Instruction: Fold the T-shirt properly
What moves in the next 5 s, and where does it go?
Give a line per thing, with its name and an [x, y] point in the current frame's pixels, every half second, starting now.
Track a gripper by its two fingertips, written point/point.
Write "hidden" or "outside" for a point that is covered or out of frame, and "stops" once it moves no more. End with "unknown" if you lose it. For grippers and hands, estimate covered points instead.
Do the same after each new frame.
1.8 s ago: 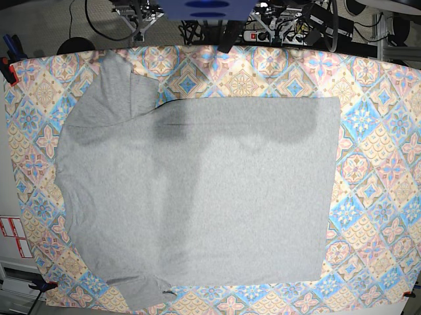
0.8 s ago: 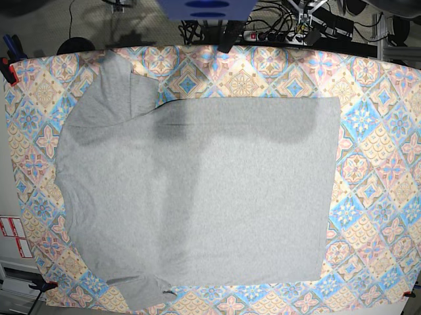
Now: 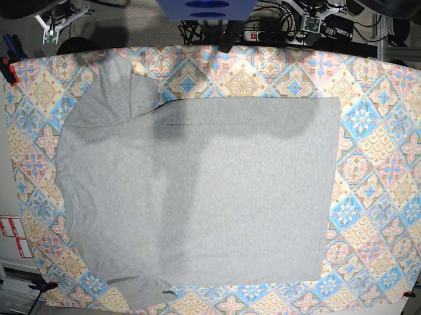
grey T-shirt: [191, 186] [191, 186] [191, 186] [191, 186] [191, 186] [191, 186] [191, 186] [191, 186] [191, 186] [190, 182] [195, 169]
robot's left gripper: [299, 27]/[298, 26] [317, 83]/[314, 84] [327, 102]/[318, 109] [327, 93]/[320, 102] [315, 109]/[314, 109] [313, 103]/[312, 104] [312, 103]/[312, 104] [313, 103]/[312, 104] [312, 103]/[312, 104] [312, 101]/[312, 102] [322, 73]/[321, 73]
robot's right gripper: [60, 26]/[60, 26] [67, 59]/[67, 59] [80, 64]/[79, 64] [79, 65]/[79, 65] [80, 64]/[79, 64] [111, 71]/[101, 71] [114, 71]/[104, 71] [107, 62]/[93, 61] [116, 63]/[101, 60] [105, 69]/[104, 69] [97, 49]/[96, 49]

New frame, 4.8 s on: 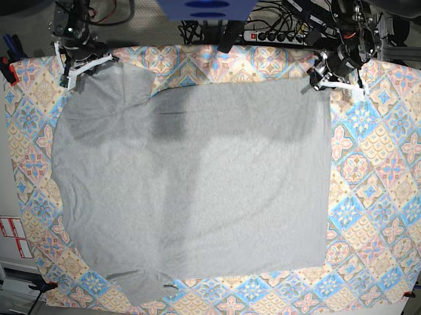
grey T-shirt: [189, 177] [201, 162] [201, 177] [201, 188] stops
robot's left gripper: [313, 85]/[313, 86] [330, 66]/[330, 67] [334, 118]/[333, 119] [321, 153]/[321, 154] [324, 164]/[324, 165] [334, 149]/[324, 159] [327, 123]/[315, 135] [330, 112]/[321, 127] [324, 129]/[323, 130] stops
robot's right gripper: [96, 63]/[96, 63] [89, 39]/[88, 39] [80, 97]/[80, 96] [84, 151]/[84, 150] [103, 169]/[103, 169] [106, 168]/[97, 164] [93, 135]/[83, 130] [96, 132]/[85, 127] [95, 120]/[88, 117] [94, 108]/[86, 104] [94, 119]/[87, 110]

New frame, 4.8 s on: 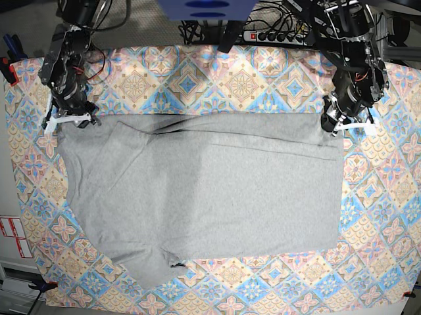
grey T-shirt: [201, 188] [201, 188] [197, 183] [192, 151] [190, 138] stops
robot's left gripper: [322, 127]/[322, 128] [322, 126]/[322, 127] [319, 120]/[319, 121] [324, 87]/[323, 88] [325, 72]/[324, 72] [329, 68]/[321, 77] [349, 97]/[338, 107] [353, 168]/[340, 178] [339, 194]/[323, 201] [343, 192]/[327, 198] [326, 187]/[310, 192]
robot's right gripper: [93, 118]/[84, 110] [96, 130]/[89, 121] [86, 114]/[85, 113] [75, 81]/[74, 80] [80, 65]/[79, 64] [77, 66]/[70, 58] [59, 91]/[52, 82] [81, 153]/[69, 147] [91, 164]/[80, 158] [93, 159]/[82, 153] [96, 159]/[85, 153]

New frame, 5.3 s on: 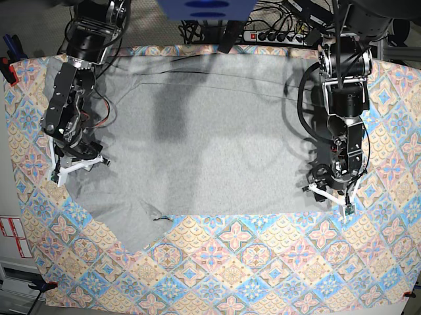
grey T-shirt: [190, 138] [190, 138] [190, 138] [190, 138] [188, 136] [187, 132] [186, 128] [185, 127] [185, 127] [186, 119] [189, 106]
robot's left gripper: [334, 190]/[317, 195] [338, 184]/[321, 189] [324, 179]/[307, 185] [309, 184]/[308, 184] [316, 174]/[315, 175] [326, 157]/[325, 158] [333, 147]/[332, 147] [330, 146]/[329, 146] [330, 145]/[329, 146] [332, 147]/[331, 147] [343, 131]/[342, 131]
robot's right gripper: [96, 159]/[85, 153] [96, 160]/[85, 154] [96, 160]/[85, 154] [96, 160]/[85, 154] [96, 175]/[85, 168] [77, 185]/[59, 174] [87, 173]/[68, 166] [85, 172]/[76, 169] [80, 167]/[79, 167] [64, 154]/[64, 154] [59, 128]/[59, 128]

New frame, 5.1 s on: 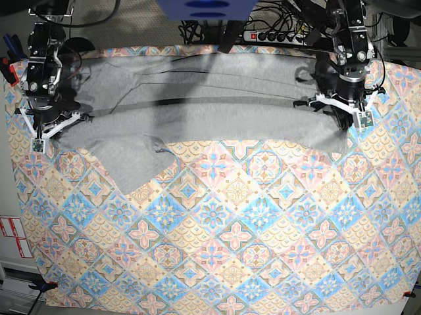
grey T-shirt: [189, 104] [188, 101] [189, 101] [189, 100] [189, 100] [189, 100] [188, 100] [189, 98] [192, 96] stops
robot's left gripper: [342, 125]/[341, 125] [340, 102]/[339, 102] [357, 98]/[349, 100] [358, 102]/[341, 110] [356, 111]/[339, 119] [355, 112]/[338, 120] [355, 113]/[338, 121] [355, 112]/[339, 120] [355, 113]/[339, 121] [363, 113]/[347, 120] [370, 99]/[353, 105]
robot's right gripper: [59, 129]/[58, 129] [63, 120]/[62, 120] [72, 117]/[64, 116] [70, 145]/[61, 142] [116, 162]/[98, 161] [119, 159]/[102, 159] [111, 150]/[111, 150] [107, 119]/[107, 119] [112, 86]/[111, 86] [105, 84]/[102, 84] [105, 102]/[102, 102]

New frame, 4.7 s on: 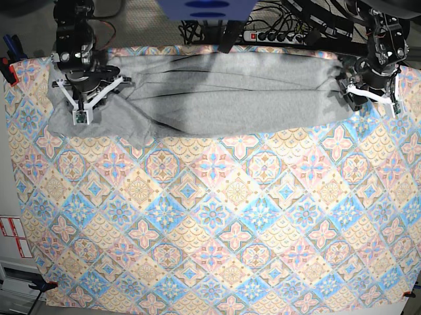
grey T-shirt: [193, 94] [193, 94] [193, 95] [208, 98] [227, 102] [218, 104] [208, 104] stops
robot's left gripper: [366, 100]/[349, 107] [351, 95]/[333, 100] [338, 93]/[320, 96] [326, 100]/[323, 100] [379, 122]/[376, 123] [311, 130]/[308, 130] [267, 124]/[263, 125] [275, 116]/[258, 114] [312, 123]/[296, 123] [308, 117]/[293, 118] [308, 116]/[292, 117]
robot's right gripper: [105, 93]/[102, 93] [104, 107]/[101, 106] [104, 107]/[101, 106] [103, 107]/[101, 106] [103, 106]/[100, 106] [100, 107]/[97, 107] [73, 109]/[70, 109] [74, 109]/[71, 108] [104, 108]/[98, 107] [116, 90]/[96, 85] [130, 105]/[112, 97]

